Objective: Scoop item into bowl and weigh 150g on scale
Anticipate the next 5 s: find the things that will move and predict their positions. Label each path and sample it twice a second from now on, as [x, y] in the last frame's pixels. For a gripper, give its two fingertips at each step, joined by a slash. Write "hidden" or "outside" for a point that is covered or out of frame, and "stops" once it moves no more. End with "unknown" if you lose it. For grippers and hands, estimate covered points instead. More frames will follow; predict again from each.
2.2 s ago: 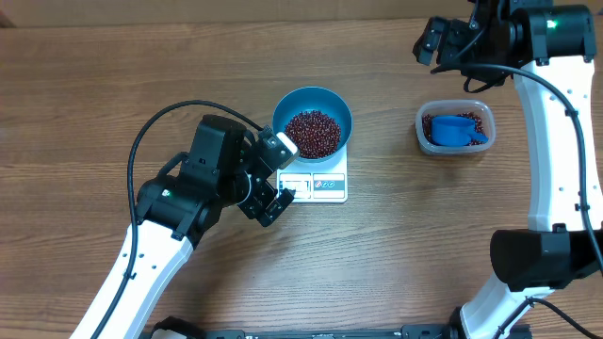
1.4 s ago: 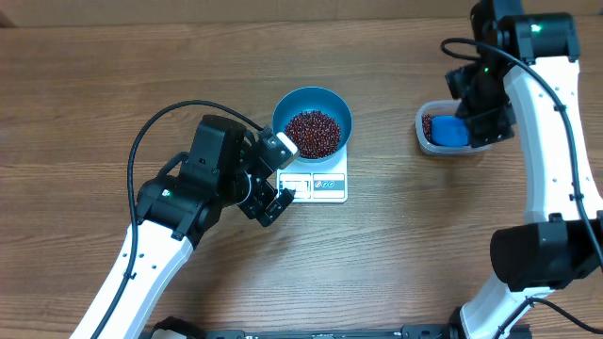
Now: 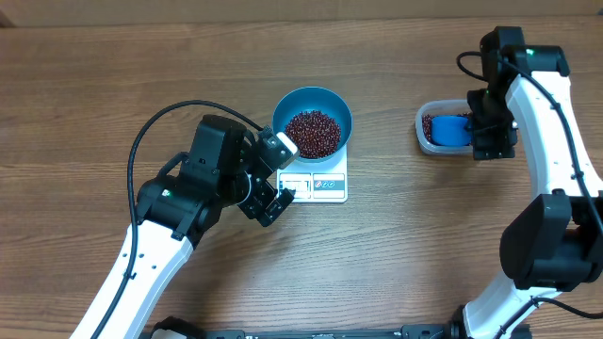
blue plastic scoop: [455, 131] [455, 131] [454, 131] [453, 131] [453, 131] [453, 130] [452, 130] [453, 131] [457, 118] [460, 128] [466, 118]
robot's right gripper: [480, 120]/[485, 159] [479, 120]/[482, 143] [480, 127]/[481, 135] [480, 125]/[480, 125] [479, 119]/[480, 126] [476, 120]/[477, 122] [469, 121]/[469, 127] [469, 123]/[469, 123] [476, 105]/[476, 105] [477, 113]/[477, 113] [481, 99]/[481, 99]

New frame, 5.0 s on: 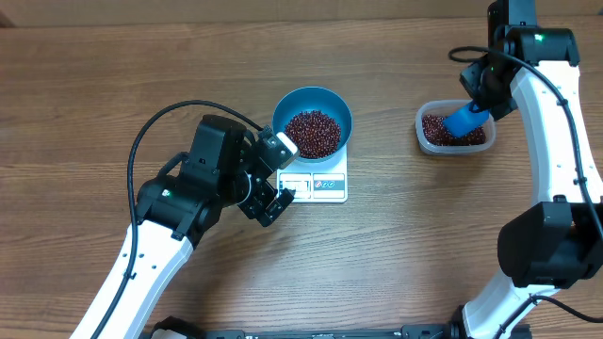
blue plastic scoop: [466, 118] [470, 124] [467, 124] hidden hidden [468, 96] [430, 107] [396, 98] [361, 89] [337, 90] [329, 108]
robot's right gripper: [481, 99]/[481, 99] [476, 103]/[476, 103] [465, 105]/[465, 105] [464, 96]/[464, 96] [467, 95]/[467, 95] [450, 92]/[450, 92] [442, 83]/[442, 83] [429, 40]/[429, 40] [363, 60]/[363, 60] [348, 86]/[348, 86] [327, 97]/[327, 97]

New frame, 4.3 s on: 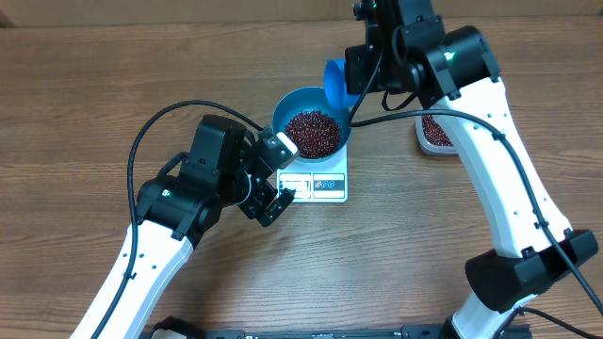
blue plastic scoop: [340, 83] [332, 101] [324, 119] [326, 120] [325, 124] [326, 121] [329, 116] [330, 115] [334, 112] stops
robot's right gripper: [354, 74]/[354, 74] [333, 90]/[333, 90] [321, 103]/[321, 103] [328, 108]/[328, 108] [320, 112]/[320, 112] [324, 105]/[324, 105] [326, 103]/[326, 103] [331, 101]/[331, 101] [335, 100]/[335, 100] stops

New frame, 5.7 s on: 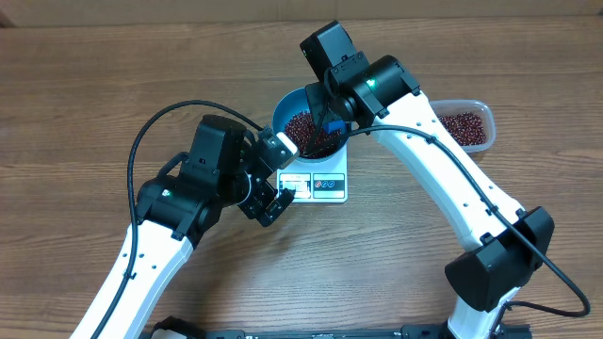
blue plastic scoop: [334, 114] [333, 107] [355, 80] [416, 73] [474, 103] [501, 121] [481, 113] [469, 117] [461, 116] [456, 122] [453, 123]
robot's right gripper: [331, 100]/[331, 100] [344, 92]/[344, 92] [377, 61]/[377, 61] [437, 60]/[437, 60] [489, 87]/[489, 87] [502, 98]/[502, 98] [475, 90]/[476, 90] [473, 94]/[473, 94] [471, 98]/[471, 98] [466, 97]/[466, 97] [461, 106]/[461, 106]

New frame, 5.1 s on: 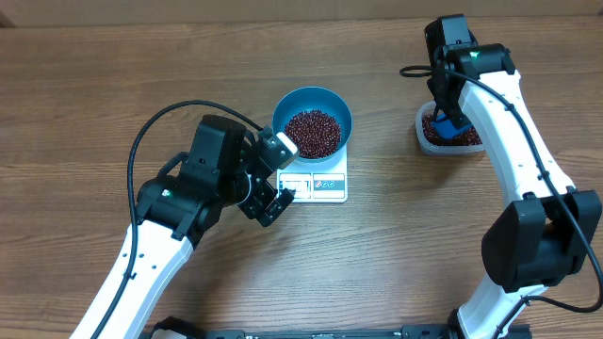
robot's right gripper: [461, 106]/[461, 106] [456, 118]/[456, 118] [454, 131]/[462, 145] [459, 144]/[468, 158] [471, 117]/[480, 133] [475, 75]/[494, 116] stops

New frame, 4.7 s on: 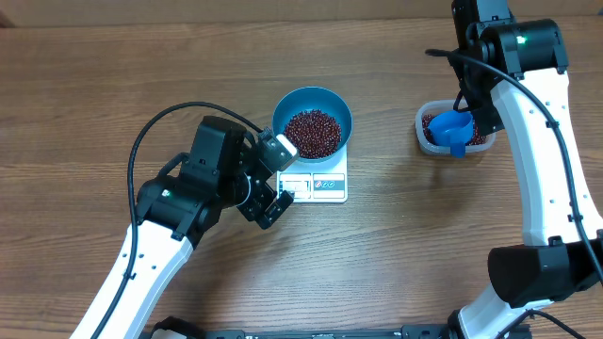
robot's left gripper: [255, 161]/[290, 197] [237, 154]/[280, 187] [202, 140]/[256, 160] [137, 156]/[198, 159] [122, 187]/[180, 180] [138, 197]/[189, 189] [148, 204]/[197, 196] stops
robot's right gripper: [474, 71]/[496, 120] [474, 71]/[496, 120] [474, 71]/[496, 120] [474, 71]/[496, 120] [474, 71]/[496, 120] [474, 71]/[496, 120] [474, 71]/[496, 120] [474, 71]/[496, 120] [474, 71]/[496, 120] [474, 71]/[496, 120] [494, 37]/[508, 90]

